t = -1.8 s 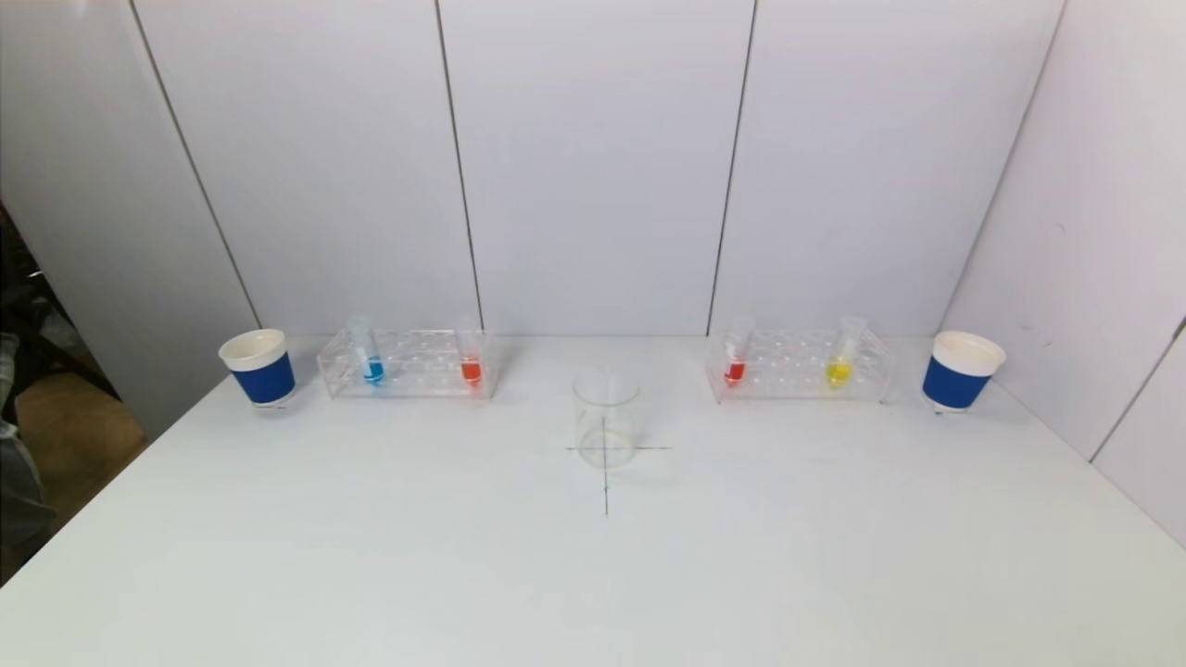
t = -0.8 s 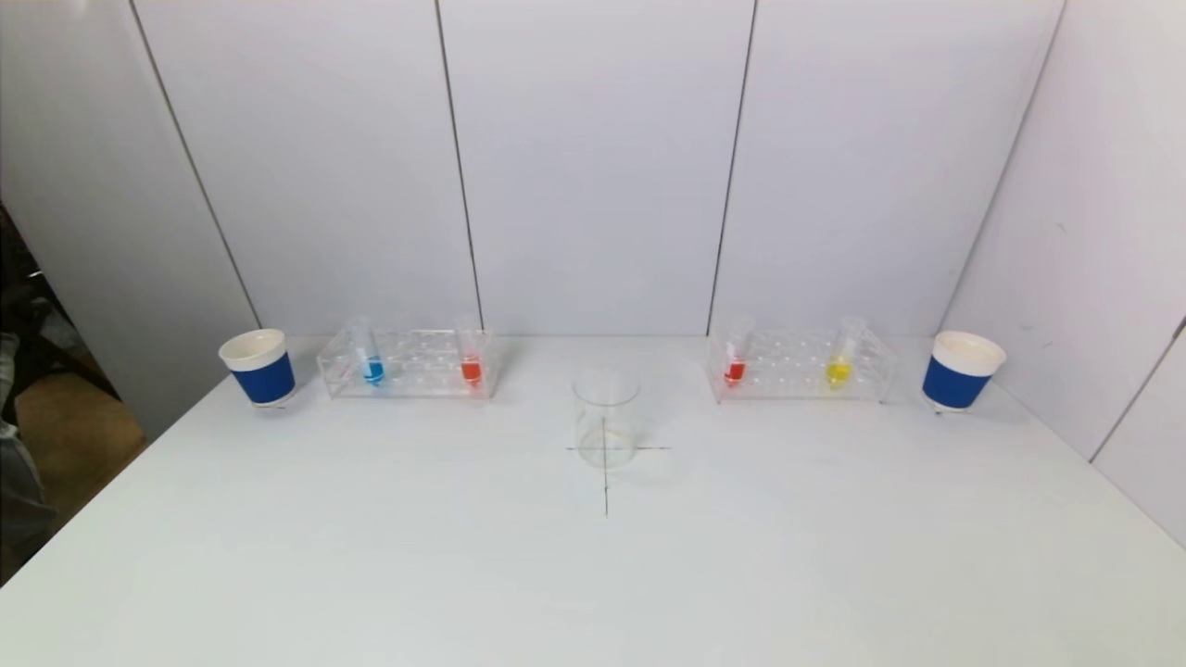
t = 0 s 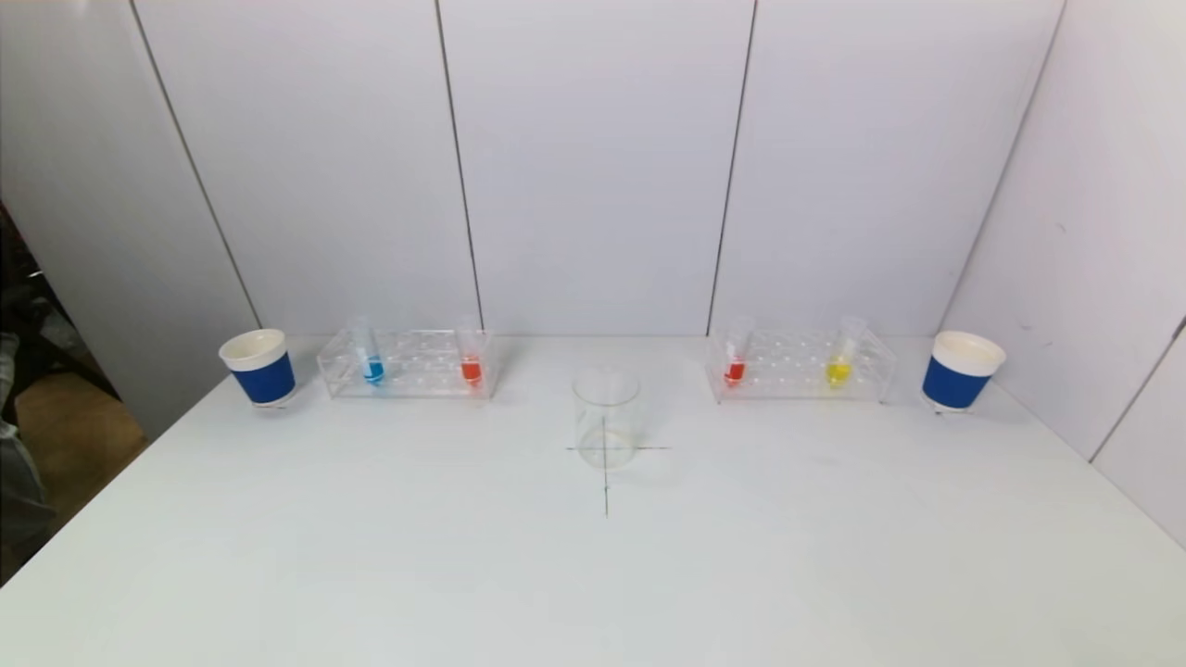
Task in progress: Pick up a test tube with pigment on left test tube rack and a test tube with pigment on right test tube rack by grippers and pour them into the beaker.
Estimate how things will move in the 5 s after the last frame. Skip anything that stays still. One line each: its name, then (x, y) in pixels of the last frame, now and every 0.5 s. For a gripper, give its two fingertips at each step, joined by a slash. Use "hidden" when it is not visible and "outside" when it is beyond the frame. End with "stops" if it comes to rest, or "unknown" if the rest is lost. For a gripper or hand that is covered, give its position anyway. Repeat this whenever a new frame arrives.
robot's left gripper: outside outside/(90, 467) (191, 321)/(300, 338) (344, 324)/(433, 334) (417, 332)/(494, 339) (430, 338)/(502, 342) (424, 337)/(495, 340) (426, 329)/(495, 331) (429, 327)/(497, 328) (430, 326)/(498, 328) (447, 327)/(482, 328)

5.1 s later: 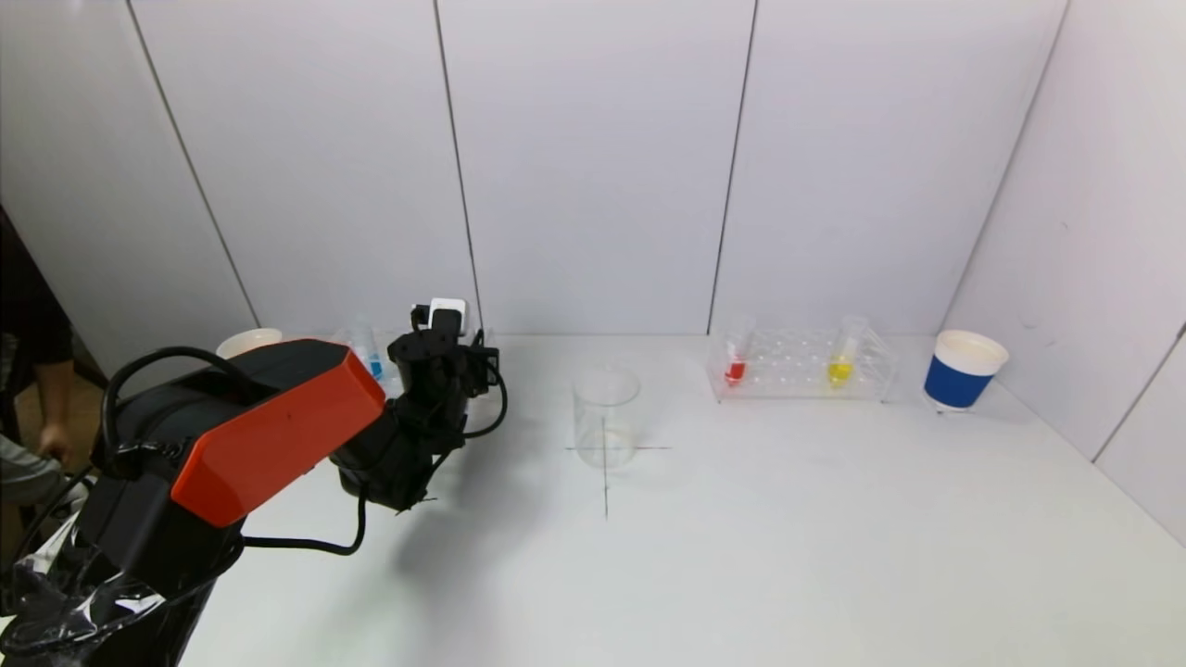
test tube with orange-red pigment: (471, 356) (471, 352) (471, 349) (470, 334) (464, 297) (467, 251) (489, 218) (507, 198) (514, 223) (521, 248) (533, 266)
robot's left gripper: (453, 327)/(475, 327) (456, 327)/(473, 327) (456, 325)/(472, 326) (454, 308)/(471, 309) (447, 267)/(465, 267) (437, 214)/(457, 215) (448, 149)/(472, 152) (513, 151)/(533, 158) (516, 170)/(529, 180) (535, 207)/(544, 221) (543, 247)/(547, 265)

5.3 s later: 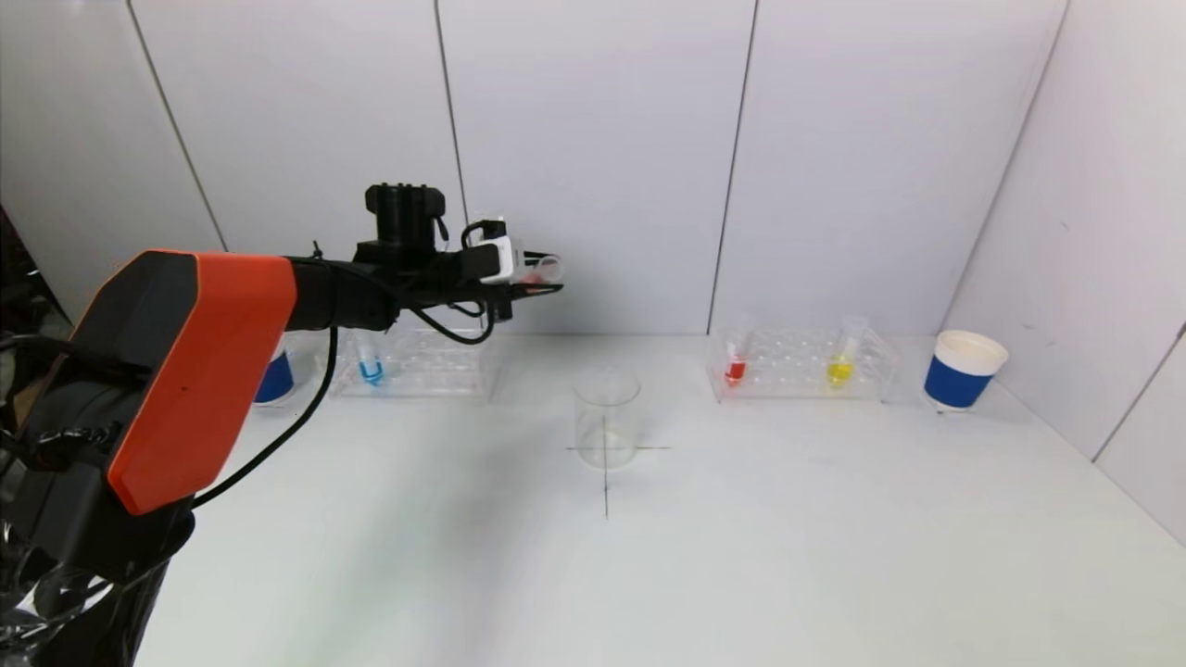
test tube with orange-red pigment: (541, 272) (559, 290) (571, 300) (576, 316) (578, 322) (587, 333) stops
robot's left gripper: (557, 254)/(560, 272) (574, 270)/(575, 288) (589, 277)/(587, 295) (593, 293)/(589, 310) (600, 301)/(596, 318) (606, 311)/(601, 328) (606, 313)/(600, 329) (606, 315)/(600, 329) (603, 308)/(596, 323) stops

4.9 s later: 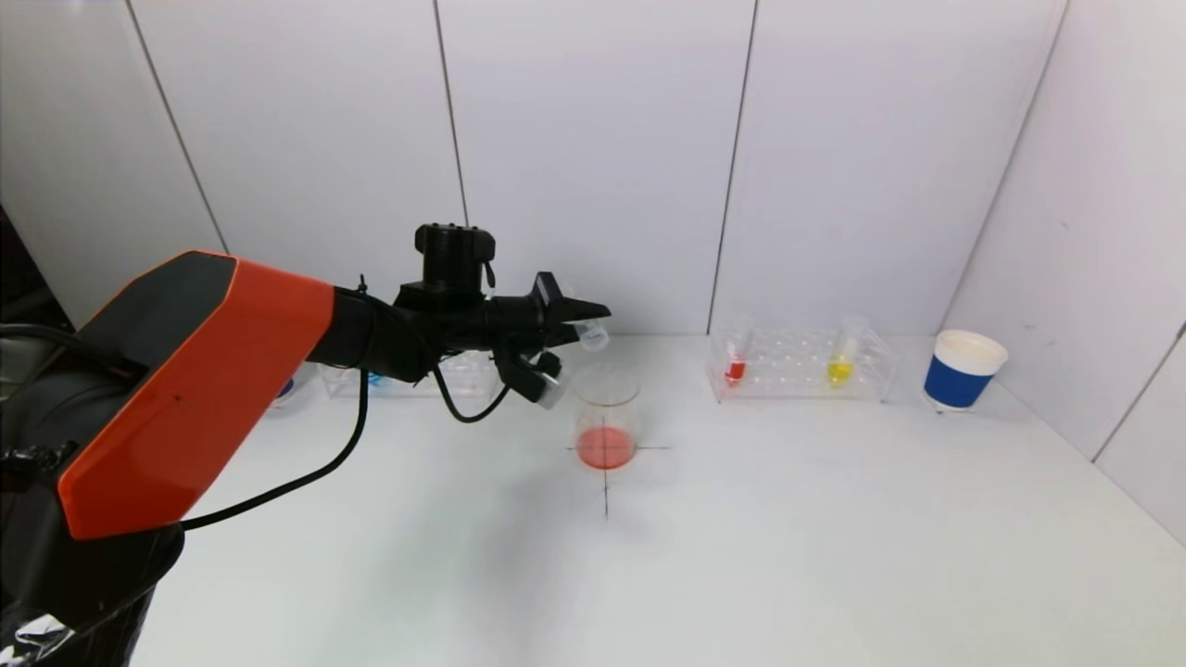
test tube with orange-red pigment: (586, 330) (586, 330) (586, 331) (590, 308) (589, 236) (560, 189) (500, 189) (401, 212) (303, 234) (243, 263) (229, 299)
robot's left gripper: (605, 303)/(598, 317) (605, 305)/(599, 318) (606, 308)/(599, 322) (610, 292)/(605, 308) (610, 206)/(612, 227) (571, 160)/(583, 179) (515, 165)/(533, 176) (393, 181)/(414, 183) (273, 197)/(295, 196) (204, 236)/(226, 234) (191, 282)/(212, 279)

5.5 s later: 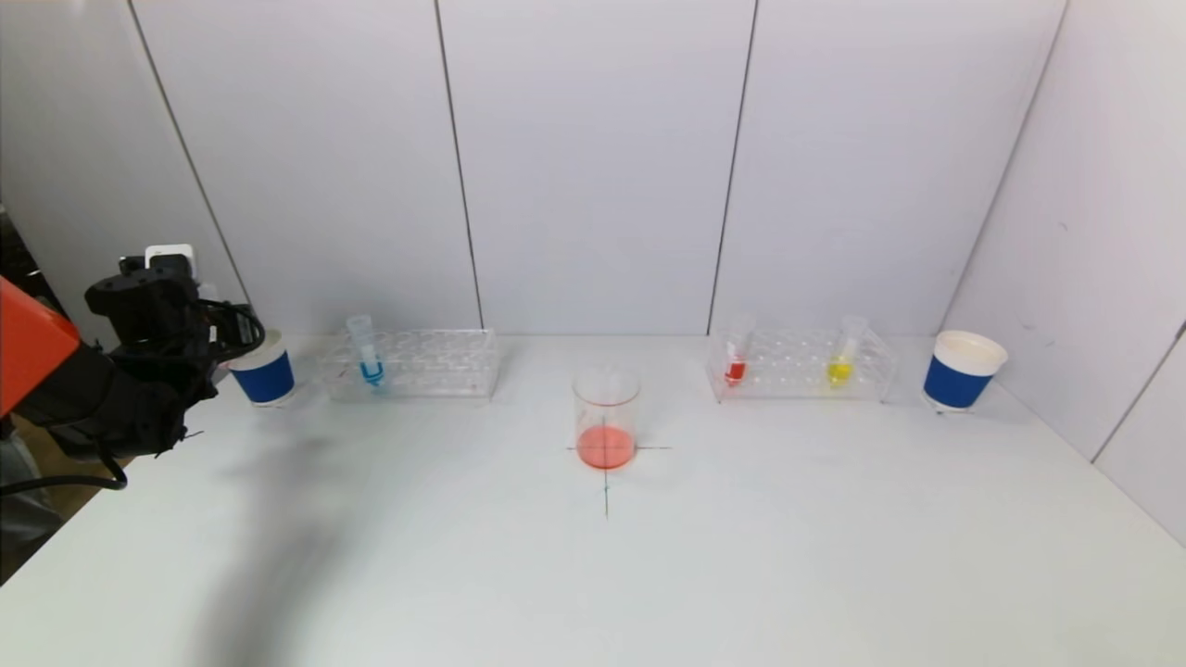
test tube with orange-red pigment: (215, 332) (221, 322) (218, 308) (227, 309) (240, 320) (242, 327) (244, 335) (243, 339) (249, 357) stops
robot's left gripper: (201, 304)/(222, 301) (207, 293)/(227, 290) (198, 275)/(219, 273) (209, 273)/(230, 271) (222, 294)/(241, 292) (225, 307)/(244, 305) (223, 306)/(242, 304) (211, 304)/(249, 299) (189, 308)/(269, 298) (185, 304)/(267, 295) (183, 274)/(275, 268)

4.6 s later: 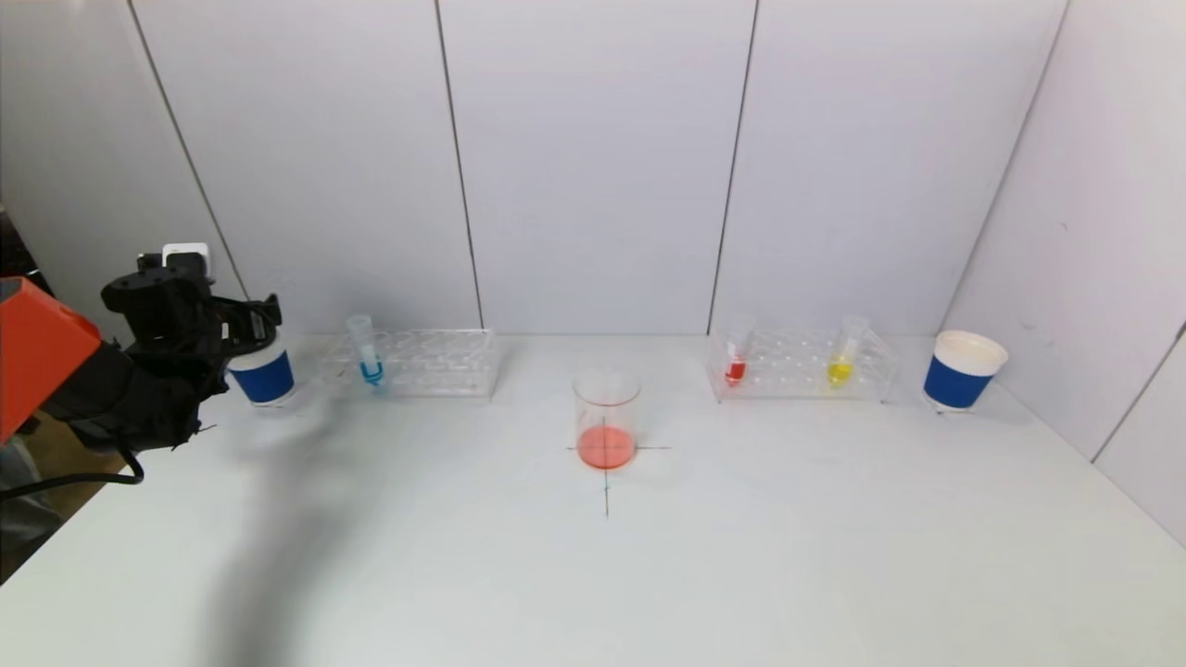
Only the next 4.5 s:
robot's left gripper: (184, 300)/(267, 290) (186, 269)/(280, 263) (133, 281)/(253, 281) outside/(134, 367) outside/(0, 595) outside outside stops

